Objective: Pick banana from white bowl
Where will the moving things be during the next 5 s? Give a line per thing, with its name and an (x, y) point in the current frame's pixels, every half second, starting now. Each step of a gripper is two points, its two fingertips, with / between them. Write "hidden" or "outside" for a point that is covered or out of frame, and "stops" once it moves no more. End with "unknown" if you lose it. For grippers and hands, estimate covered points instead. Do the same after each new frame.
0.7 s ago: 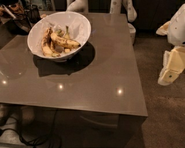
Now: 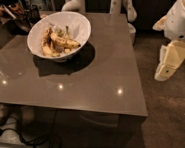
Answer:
robot gripper: (160, 79)/(155, 28) (147, 68)/(141, 17) (131, 58)/(126, 10) (114, 48)/(112, 5) (97, 38)/(98, 0) (88, 35)/(91, 0) (70, 36)/(76, 4) (54, 38)/(65, 9) (53, 36)/(67, 11) (53, 36)/(70, 15) (53, 38)/(69, 22)

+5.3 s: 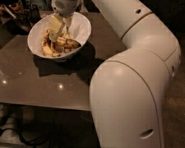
spotted ripe banana: (64, 41) (64, 41) (64, 41) (64, 41) (64, 41) (64, 41) (67, 36) (70, 31) (69, 31) (71, 34) (72, 34)
robot gripper: (52, 40)/(68, 26) (53, 43)/(67, 30) (53, 45)/(66, 33) (54, 46)/(66, 35) (54, 45)/(63, 36) (54, 44)/(61, 37) (57, 39)/(64, 32) (60, 34)/(66, 27) (61, 33)/(67, 26) (65, 36)/(71, 29) (67, 37)/(73, 29)

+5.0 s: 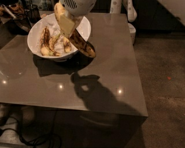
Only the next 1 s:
spotted ripe banana: (72, 34) (73, 39) (76, 53)
robot gripper: (67, 37)/(73, 29) (68, 43)/(74, 35) (70, 58)/(77, 50)

